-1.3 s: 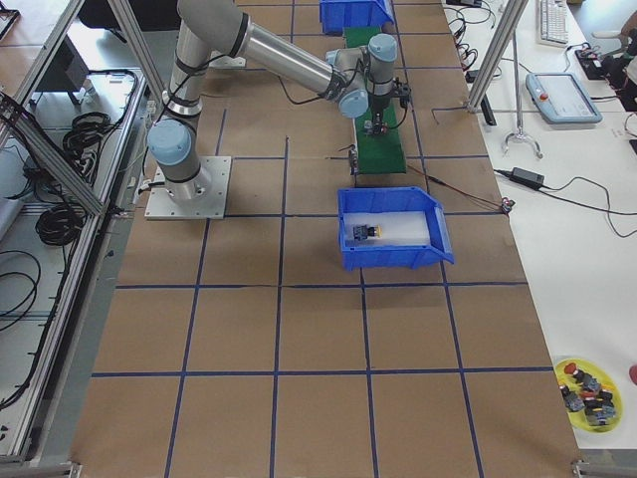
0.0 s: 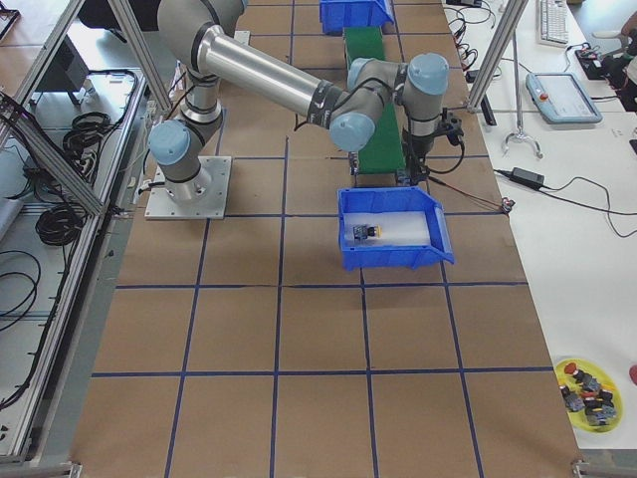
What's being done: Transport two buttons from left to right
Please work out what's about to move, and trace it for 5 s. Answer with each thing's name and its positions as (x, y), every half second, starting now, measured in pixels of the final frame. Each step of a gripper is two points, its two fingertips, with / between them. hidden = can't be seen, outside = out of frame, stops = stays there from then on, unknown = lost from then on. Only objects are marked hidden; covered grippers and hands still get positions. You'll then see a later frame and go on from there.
red-capped push button: (410, 177) (410, 195) (411, 213) (410, 227) (407, 228) stops
robot's right gripper: (410, 173)/(414, 184) (421, 208)/(426, 219) (418, 220)/(423, 231) (409, 224)/(414, 235) (405, 225)/(409, 236) (406, 216)/(414, 239) (411, 199)/(421, 224) (408, 134)/(417, 159) (388, 67)/(393, 89) (358, 54)/(363, 76) (340, 55)/(345, 76)

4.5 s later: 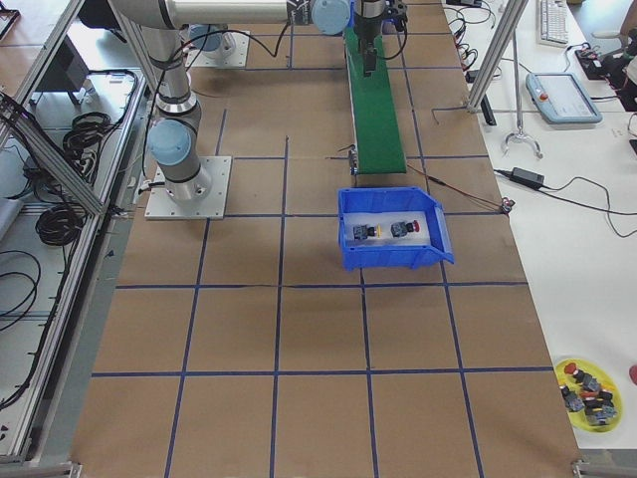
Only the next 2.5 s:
robot's right gripper: (358, 54)/(363, 76) (340, 55)/(345, 76) (339, 61)/(343, 80) (341, 60)/(345, 79) (343, 56)/(348, 76) (344, 55)/(349, 75)

